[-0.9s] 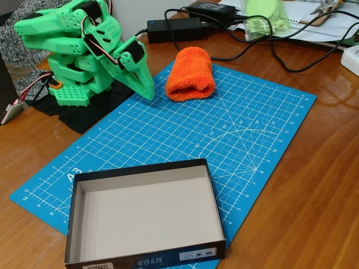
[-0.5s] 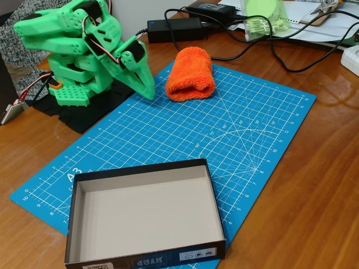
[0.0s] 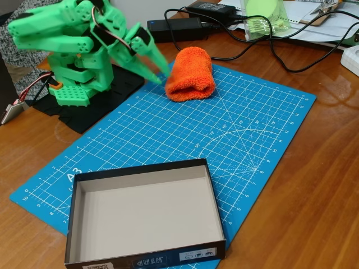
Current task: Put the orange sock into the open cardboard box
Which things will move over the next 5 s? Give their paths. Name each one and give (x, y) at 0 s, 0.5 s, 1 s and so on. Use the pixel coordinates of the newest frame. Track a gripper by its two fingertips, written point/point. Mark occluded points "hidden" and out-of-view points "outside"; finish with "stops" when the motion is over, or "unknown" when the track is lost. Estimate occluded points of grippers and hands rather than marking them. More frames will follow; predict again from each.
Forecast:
orange sock: (191, 76) (191, 76) (190, 76) (188, 77) (189, 62) (154, 114) (113, 166) (109, 183) (127, 187) (145, 225) (145, 226)
gripper: (162, 82)/(170, 77) (172, 51)/(199, 40) (174, 76)/(204, 70) (176, 87)/(200, 82) (190, 67)/(192, 66) (160, 122)/(163, 122) (116, 179)/(118, 180) (103, 193)/(104, 195) (137, 191)/(138, 192) (134, 194)/(143, 212) (137, 180)/(138, 182)

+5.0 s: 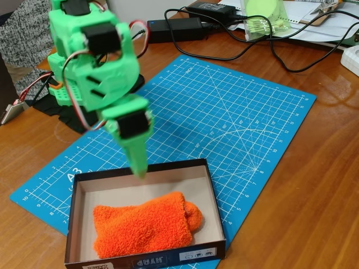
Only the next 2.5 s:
gripper: (137, 180)/(138, 182) (156, 123)/(156, 123) (167, 39)/(167, 39) outside outside (152, 60)/(152, 60)

